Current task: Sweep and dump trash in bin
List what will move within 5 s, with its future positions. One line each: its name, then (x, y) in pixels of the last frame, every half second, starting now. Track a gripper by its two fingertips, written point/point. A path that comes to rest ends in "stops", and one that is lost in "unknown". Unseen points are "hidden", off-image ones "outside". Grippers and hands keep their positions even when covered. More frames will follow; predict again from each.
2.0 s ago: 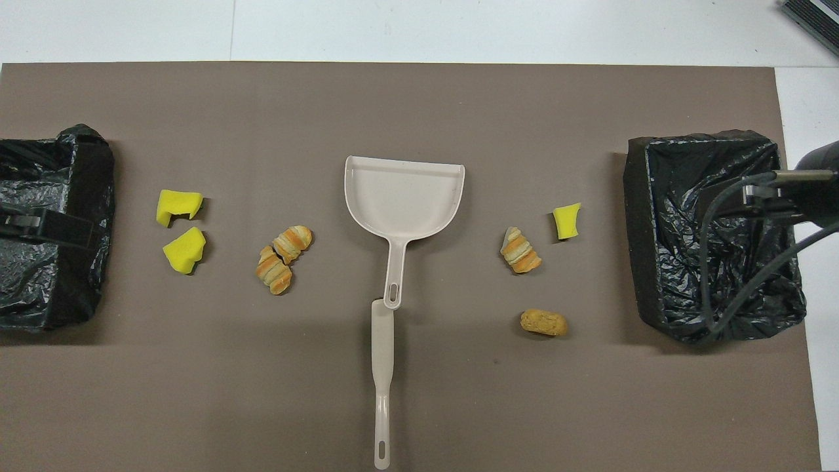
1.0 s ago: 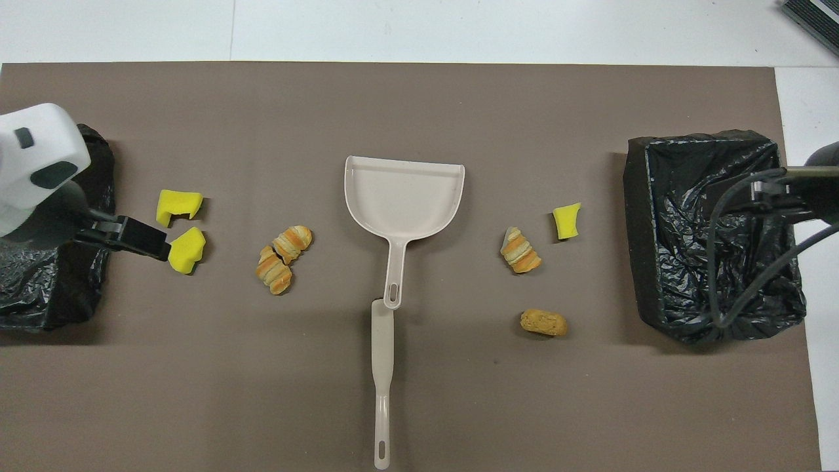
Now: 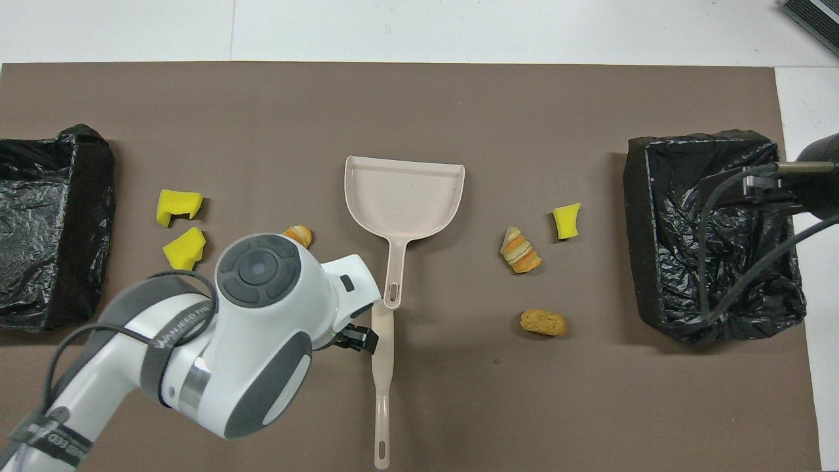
beige dustpan: (402, 220) (402, 220) (402, 220) (402, 220) (402, 220) (402, 220) (402, 220) (401, 215) (396, 196) (394, 188) (401, 218)
beige hand brush: (381, 380) (381, 380) (381, 380) (381, 380) hidden (350, 396) (303, 386) (243, 341) (184, 273) (125, 234) (137, 244)
robot's left gripper: (355, 340)/(303, 325) (386, 394)/(336, 381) (404, 409)/(364, 401) (399, 412)/(366, 409) (383, 417)/(369, 417) (355, 436)/(340, 435) (311, 430)/(295, 429) (246, 377)/(231, 376) (185, 306)/(169, 305) (121, 264)/(107, 264) (140, 277)/(126, 277)
robot's right gripper: (778, 207)/(700, 204) (687, 196)/(618, 194) (545, 217)/(485, 212) (441, 233)/(388, 228) (424, 256)/(376, 251) (424, 268)/(376, 264) (420, 276)/(377, 273) (406, 276)/(390, 275) (418, 250)/(401, 253) (448, 243)/(433, 253) (471, 251)/(462, 266)

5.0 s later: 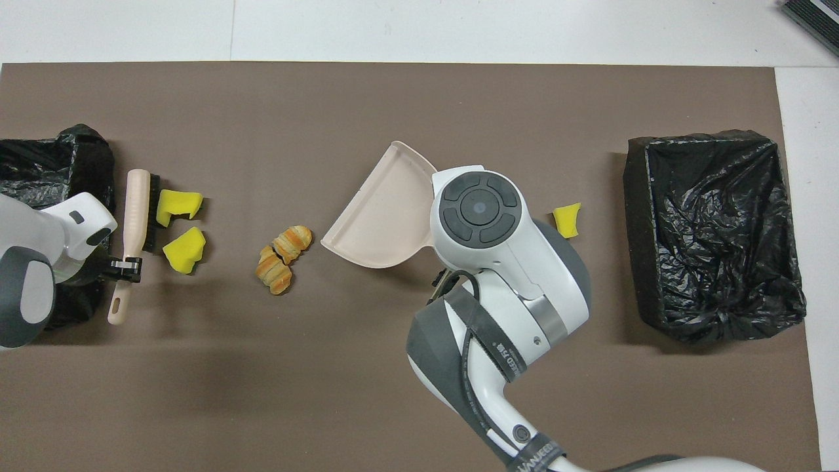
beige dustpan: (400, 216) (412, 235) (418, 250) (418, 250) (421, 252) (430, 247) (431, 245) (430, 249) (429, 251) (429, 252) (453, 230)
beige hand brush: (132, 244) (186, 249) (230, 259) (278, 271) (328, 281) (355, 270) (322, 271) (343, 304) (365, 304) (353, 290) (307, 273)
notched yellow sponge piece: (178, 206) (223, 207) (267, 216) (312, 227) (362, 230) (402, 234) (410, 231) (409, 236) (409, 233) (409, 232) (429, 208)
yellow sponge wedge: (185, 249) (221, 252) (260, 261) (309, 274) (349, 274) (386, 277) (392, 275) (395, 278) (414, 279) (419, 279) (437, 259)
striped croissant piece: (292, 243) (292, 243) (299, 240) (339, 246) (374, 256) (409, 261) (417, 259) (416, 264) (427, 258) (430, 256) (450, 235)
striped croissant piece: (273, 271) (273, 271) (286, 277) (328, 295) (350, 297) (376, 297) (373, 293) (380, 298) (400, 296) (404, 294) (420, 273)
robot's left gripper: (137, 276)/(123, 276) (193, 279)/(179, 280) (234, 290)/(221, 290) (288, 303)/(275, 303) (356, 325)/(343, 325) (374, 306)/(360, 307) (337, 293)/(324, 298) (346, 332)/(333, 336) (383, 331)/(370, 334) (326, 288)/(313, 291) (314, 295)/(300, 297)
robot's right gripper: (471, 251)/(461, 266) (485, 246)/(480, 263) (480, 252)/(478, 268) (478, 248)/(476, 264) (478, 247)/(477, 263) (488, 239)/(488, 255) (493, 229)/(494, 246) (492, 237)/(493, 253) (493, 236)/(495, 252) (492, 232)/(493, 248) (512, 214)/(513, 231)

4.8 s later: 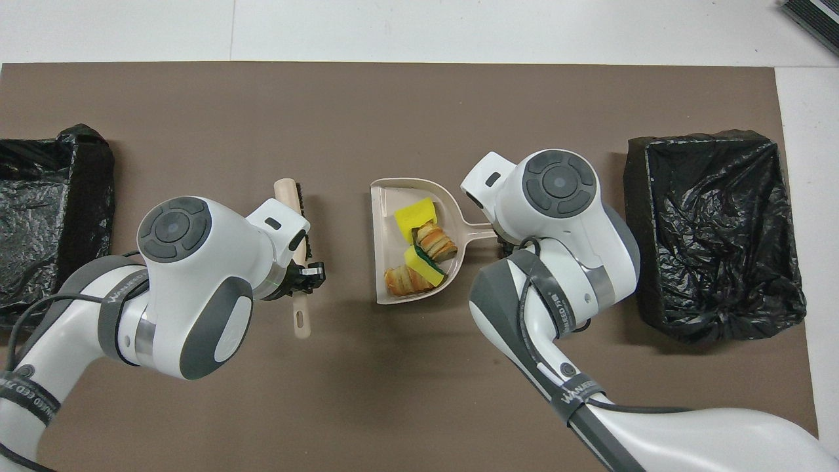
beige dustpan: (438, 239) (478, 215) (547, 191) (692, 213) (769, 219) (776, 217) (777, 226) (799, 232) (809, 223) (749, 184) (655, 141)
beige hand brush: (295, 256) (327, 304) (352, 366) (357, 384) stops
notched yellow sponge piece: (414, 216) (453, 193) (519, 168) (659, 188) (736, 195) (733, 195) (693, 205) (682, 207) stops
yellow sponge wedge: (423, 266) (462, 246) (525, 225) (670, 249) (744, 254) (742, 252) (702, 258) (689, 266) stops
striped croissant piece: (437, 243) (474, 221) (538, 199) (681, 220) (758, 225) (755, 224) (704, 231) (683, 235) stops
striped croissant piece: (408, 281) (443, 261) (502, 240) (645, 266) (718, 270) (716, 267) (685, 282) (675, 291) stops
robot's left gripper: (306, 284)/(293, 287) (345, 338)/(331, 340) (366, 410)/(351, 412) (368, 416)/(354, 417) (378, 390)/(338, 397) (351, 299)/(303, 318) (322, 241)/(272, 254) (243, 202)/(189, 206) (156, 211)/(92, 205) stops
robot's right gripper: (502, 223)/(503, 239) (555, 197)/(556, 215) (656, 181)/(655, 201) (795, 202)/(796, 223) outside outside outside outside outside outside (726, 193)/(706, 207)

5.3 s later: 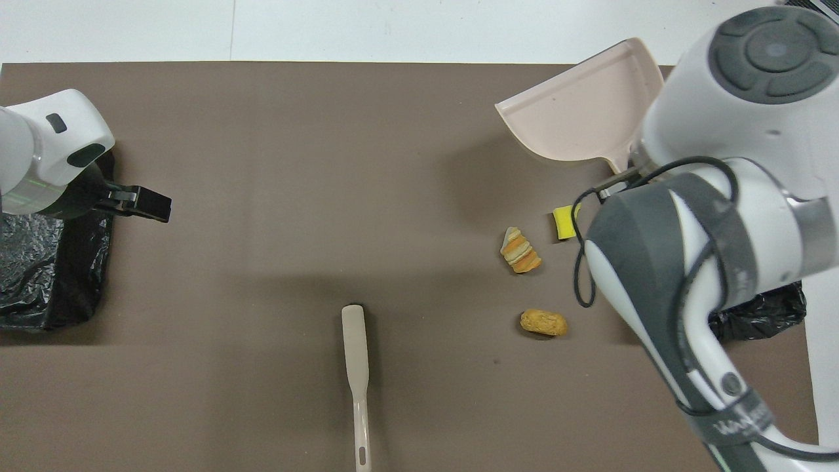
beige dustpan: (590, 121) (474, 136) (410, 161) (368, 194) (354, 212) (354, 217) stops
robot's left gripper: (162, 213)/(98, 204) (162, 213)/(98, 205) (162, 213)/(99, 205) (163, 213)/(99, 204) (163, 212)/(100, 203) (165, 209)/(102, 200) (167, 205)/(104, 195) (186, 197)/(126, 187) (272, 202)/(221, 188) (365, 246)/(317, 236) (383, 267)/(338, 259)
robot's right gripper: (635, 187)/(614, 195) (504, 195)/(484, 197) (425, 216)/(407, 217) (382, 248)/(365, 249) (361, 265)/(345, 266) (362, 270)/(346, 270) (364, 268)/(346, 268) (384, 249)/(344, 247) (468, 203)/(412, 194) (542, 179)/(482, 163) (556, 182)/(496, 165)

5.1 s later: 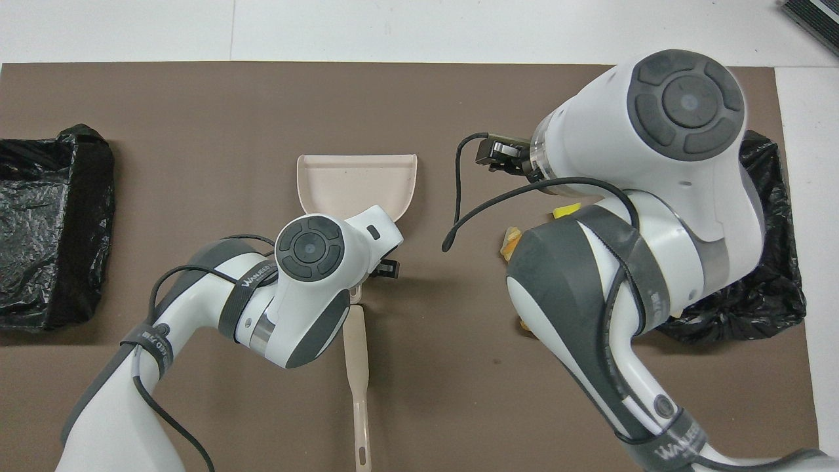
beige dustpan: (357, 219) (357, 219) (357, 209) (296, 160) (269, 142) (242, 156) (221, 179) (222, 188) (237, 193) (277, 201) (310, 217)
beige hand brush: (358, 385) (358, 385) (358, 385) (358, 385) (358, 385) (358, 385) (358, 385) (358, 382) (389, 368) (470, 347) (522, 348)
robot's left gripper: (381, 267)/(337, 260) (370, 269)/(343, 267) (356, 260)/(339, 259) (277, 214)/(260, 211) (206, 197)/(191, 189) (161, 202)/(150, 189) (143, 210)/(139, 194) (148, 213)/(144, 197) (152, 213)/(149, 196) (205, 213)/(204, 196) (244, 235)/(243, 218)
robot's right gripper: (556, 182)/(495, 165) (550, 187)/(490, 170) (517, 210)/(457, 198) (493, 229)/(433, 222) (439, 321)/(380, 322) (386, 409)/(333, 415) (388, 437)/(346, 445) (371, 443)/(356, 445) (388, 418)/(373, 417) (470, 411)/(454, 408) (556, 409)/(540, 403)

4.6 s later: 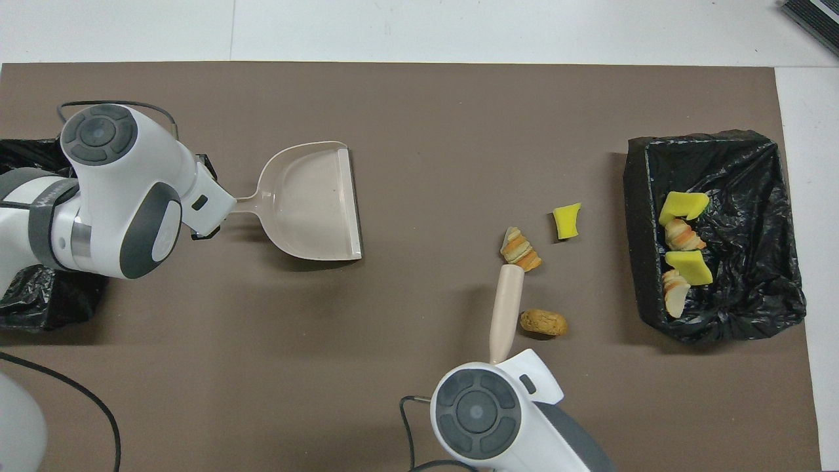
beige dustpan: (288, 202) (315, 221) (342, 240) (348, 252) (353, 260) (355, 258) (356, 251) (350, 247) (351, 260) (357, 281) (364, 301)
beige hand brush: (499, 351) (527, 347) (556, 342) (525, 302) (474, 274) (419, 305) (401, 324) (405, 321) (446, 325) (504, 334) (535, 341)
striped croissant piece: (520, 250) (520, 250) (520, 250) (498, 239) (454, 229) (392, 225) (379, 220) (372, 216) (375, 228) (382, 249) (387, 267)
brown fried nugget: (543, 323) (536, 319) (528, 316) hidden hidden (507, 303) (507, 303) (507, 303) (507, 303) (507, 303) (497, 302)
robot's left gripper: (216, 215)/(215, 198) (249, 240)/(248, 223) (275, 259)/(272, 242) (282, 273)/(281, 256) (285, 280)/(283, 264) (290, 279)/(286, 262) (287, 269)/(283, 253) (281, 279)/(278, 262) (288, 291)/(286, 274) (294, 309)/(293, 292) (295, 322)/(293, 304)
robot's right gripper: (493, 415)/(477, 411) (560, 409)/(545, 402) (547, 393)/(533, 388) (507, 339)/(493, 335) (457, 330)/(443, 327) (406, 377)/(391, 376) (412, 382)/(397, 382) (440, 385)/(424, 385) (508, 391)/(492, 390) (563, 389)/(547, 389) (551, 396)/(537, 397)

